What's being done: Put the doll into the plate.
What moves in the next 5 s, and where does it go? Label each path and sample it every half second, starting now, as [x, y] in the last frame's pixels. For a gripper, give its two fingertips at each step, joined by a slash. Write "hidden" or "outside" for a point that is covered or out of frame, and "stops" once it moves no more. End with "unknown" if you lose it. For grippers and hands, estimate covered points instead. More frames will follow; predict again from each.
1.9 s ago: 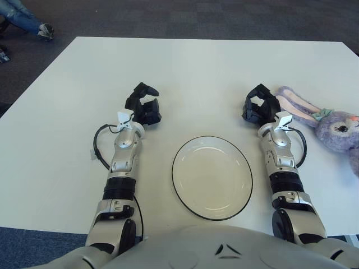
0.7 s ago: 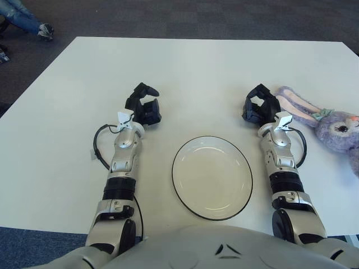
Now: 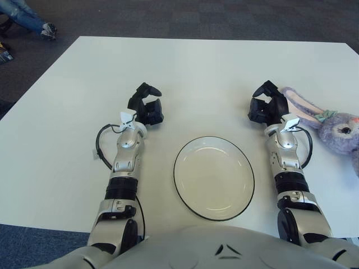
right gripper: [253, 99]/[253, 96] [260, 92]/[263, 88] [257, 94]/[264, 88] [258, 101]/[269, 91] [277, 114]/[293, 91] [295, 126]/[313, 91] [306, 137]/[324, 93] [317, 146]/[333, 96] [331, 154]/[346, 99] [331, 158]/[349, 104] [332, 157]/[353, 109]

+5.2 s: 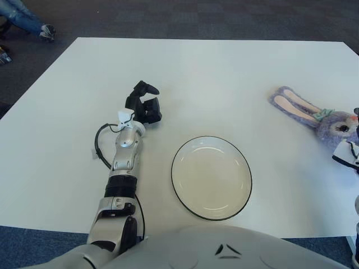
purple plush rabbit doll: [334, 127] [336, 125] [338, 123] [339, 123] [339, 122] [339, 121] [338, 119] [334, 116] [332, 115] stops
right gripper: [333, 157]/[354, 111] [334, 158]/[356, 117] [335, 154]/[357, 119] [336, 151]/[353, 120] [334, 146]/[353, 118] [327, 139]/[350, 108] [319, 132]/[344, 101] [313, 128]/[335, 97] [309, 126]/[331, 94] [306, 125]/[331, 93] [307, 128]/[334, 96]

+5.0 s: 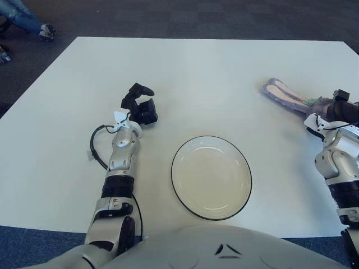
purple plush rabbit doll: [331, 114] [331, 114] [331, 117] [331, 118] [329, 118] [326, 116] [321, 109] [313, 101] [302, 95] [291, 92] [281, 90]
right gripper: [307, 128]/[334, 96] [309, 131]/[333, 98] [311, 131]/[331, 100] [313, 130]/[328, 103] [311, 127]/[325, 103] [307, 124]/[321, 100] [299, 117]/[312, 93] [288, 109]/[299, 84] [275, 104]/[283, 79] [263, 104]/[268, 78] [254, 105]/[257, 77]

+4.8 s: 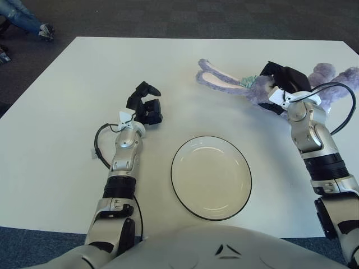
purple plush rabbit doll: [287, 91] [272, 88] [261, 88] [250, 89] [240, 93] [228, 99] [218, 108] [210, 118] [207, 127] [204, 136] [203, 144]
right gripper: [259, 104]/[262, 77] [248, 106]/[249, 76] [240, 108]/[239, 76] [233, 110]/[230, 77] [227, 115]/[222, 81] [222, 122]/[215, 87] [221, 132]/[210, 95] [221, 142]/[207, 102] [224, 151]/[206, 110] [227, 159]/[205, 117] [230, 165]/[204, 124]

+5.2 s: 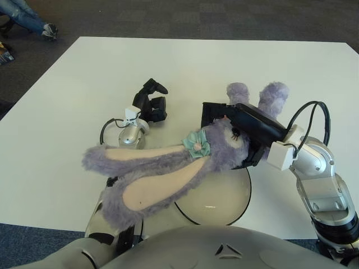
purple plush rabbit doll: [203, 147] [203, 151] [202, 145] [201, 134] [196, 133] [194, 139] [194, 146] [193, 152] [192, 159] [188, 159] [195, 147]
left gripper: [164, 98]/[167, 93] [165, 97]/[168, 92] [167, 96]/[170, 92] [171, 98]/[173, 94] [172, 100]/[173, 95] stops
right gripper: [231, 168]/[204, 127] [232, 169]/[203, 131] [230, 164]/[201, 127] [225, 154]/[200, 117] [223, 151]/[198, 113] [225, 154]/[198, 116] [230, 158]/[199, 121] [233, 162]/[199, 126] [237, 167]/[197, 131] [233, 174]/[199, 127] [231, 179]/[202, 123]

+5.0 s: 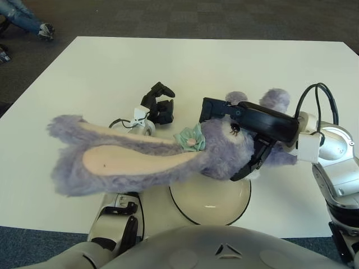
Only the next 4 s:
purple plush rabbit doll: [195, 147] [216, 141] [197, 168] [196, 173] [195, 178] stops
right gripper: [231, 179]/[202, 123] [245, 168]/[208, 117] [233, 159]/[187, 119] [242, 159]/[191, 122] [251, 159]/[195, 125] [252, 144]/[206, 110] [252, 126]/[219, 89] [248, 108]/[229, 64] [244, 103]/[229, 58]

